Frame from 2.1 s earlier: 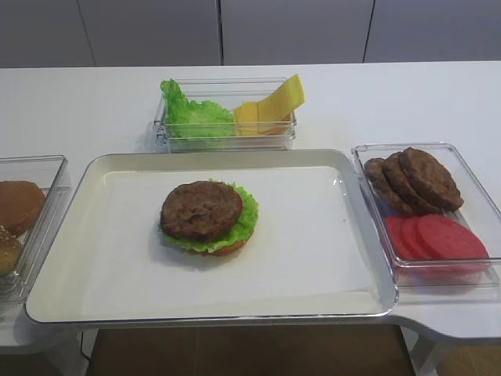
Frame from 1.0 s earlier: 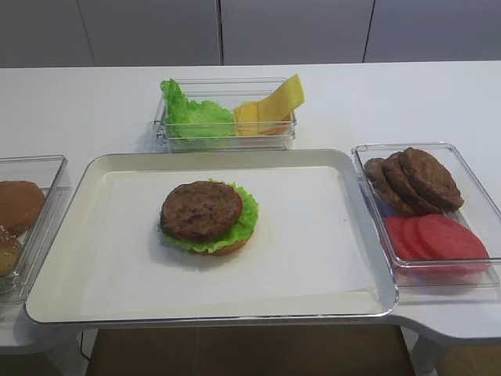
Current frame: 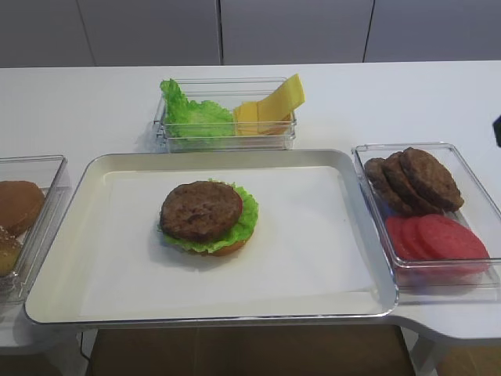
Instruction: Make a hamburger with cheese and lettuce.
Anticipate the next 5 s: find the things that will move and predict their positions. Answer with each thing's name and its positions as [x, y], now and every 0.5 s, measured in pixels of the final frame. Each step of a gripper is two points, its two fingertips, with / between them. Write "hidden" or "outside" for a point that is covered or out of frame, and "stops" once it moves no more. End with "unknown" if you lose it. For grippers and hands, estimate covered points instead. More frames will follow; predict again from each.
robot's right gripper: [497, 125]/outside [410, 65]/[438, 74] [359, 53]/[393, 65] [320, 49]/[350, 61] [290, 60]/[316, 72] [289, 77]/[314, 88] [292, 85]/[314, 94] [288, 85]/[309, 95] [287, 84]/[307, 93] [290, 85]/[304, 92] [292, 86]/[302, 91]

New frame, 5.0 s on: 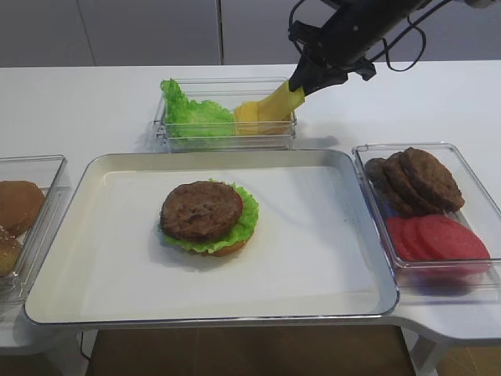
robot's right gripper: [292, 86]/[302, 91] [295, 87]/[298, 88] [288, 81]/[290, 82] [289, 64]/[292, 65] [292, 65]/[306, 71] [291, 83]/[305, 90] [288, 83]/[302, 90] [287, 87]/[301, 93] [290, 89]/[295, 92] [290, 90]/[292, 91] [293, 83]/[295, 84]

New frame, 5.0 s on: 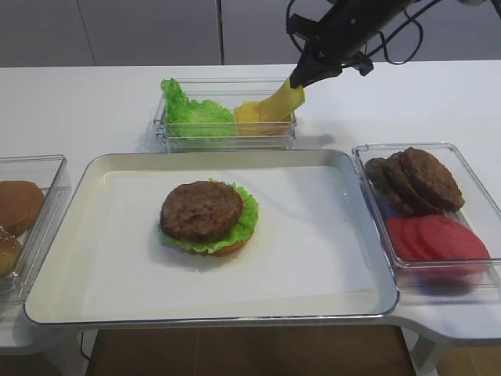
yellow cheese slice: [281, 103] [284, 99] [287, 96] [285, 82] [267, 78] [264, 43] [256, 43] [239, 50] [210, 67] [195, 96] [189, 125]
robot's right gripper: [293, 83]/[296, 84] [297, 80]/[300, 81] [296, 72]/[299, 73] [286, 57]/[288, 59] [265, 54]/[268, 55] [265, 14]/[268, 16] outside [233, 18]/[237, 20] [197, 30]/[201, 31] [181, 54]/[185, 56] [171, 92]/[176, 93]

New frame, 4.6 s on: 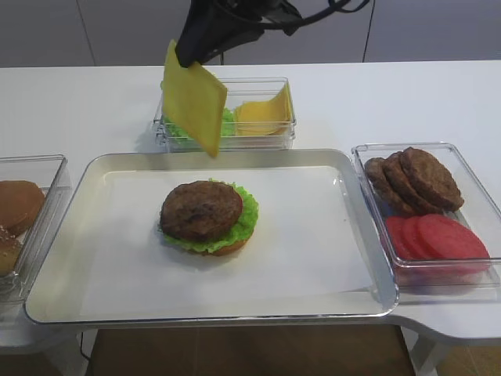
yellow cheese slice: [193, 99] [188, 129] [184, 158] [182, 178] [186, 186] [183, 179] stops
robot's right gripper: [181, 58]/[185, 60] [170, 98]/[174, 99] [164, 133]/[168, 134] [168, 144]/[173, 144] [171, 152]/[175, 152] [172, 145]/[176, 145] [169, 143]/[173, 143] [167, 142]/[171, 143] [168, 147]/[172, 147] [162, 152]/[166, 153] [173, 145]/[177, 146]

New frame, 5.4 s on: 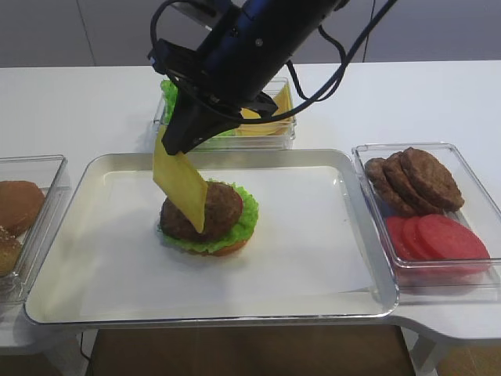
yellow cheese slice: [180, 179] [179, 184] [181, 188] [180, 191] [191, 191] [196, 190] [199, 192] [202, 194] [206, 198] [214, 205] [214, 205]
robot's right gripper: [168, 146]/[172, 147] [169, 150]/[173, 151] [171, 157]/[175, 158] [177, 159]/[181, 160] [188, 157]/[192, 158] [196, 156]/[200, 157] [204, 156]/[207, 157] [205, 156]/[208, 156] [206, 156]/[211, 156] [212, 155]/[235, 155] [259, 134]/[284, 128]

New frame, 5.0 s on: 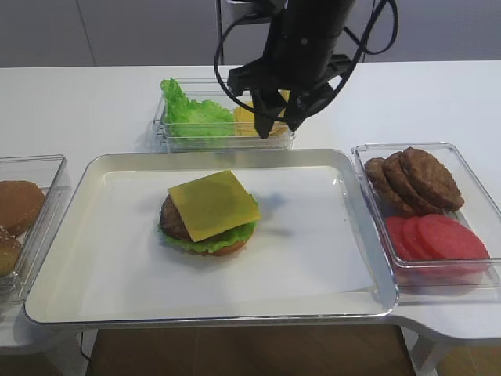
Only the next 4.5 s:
robot's right gripper: [259, 134]/[284, 128] [288, 107]/[317, 99] [270, 101]/[312, 96] [309, 89]/[351, 82] [391, 55]/[442, 50] outside outside stops

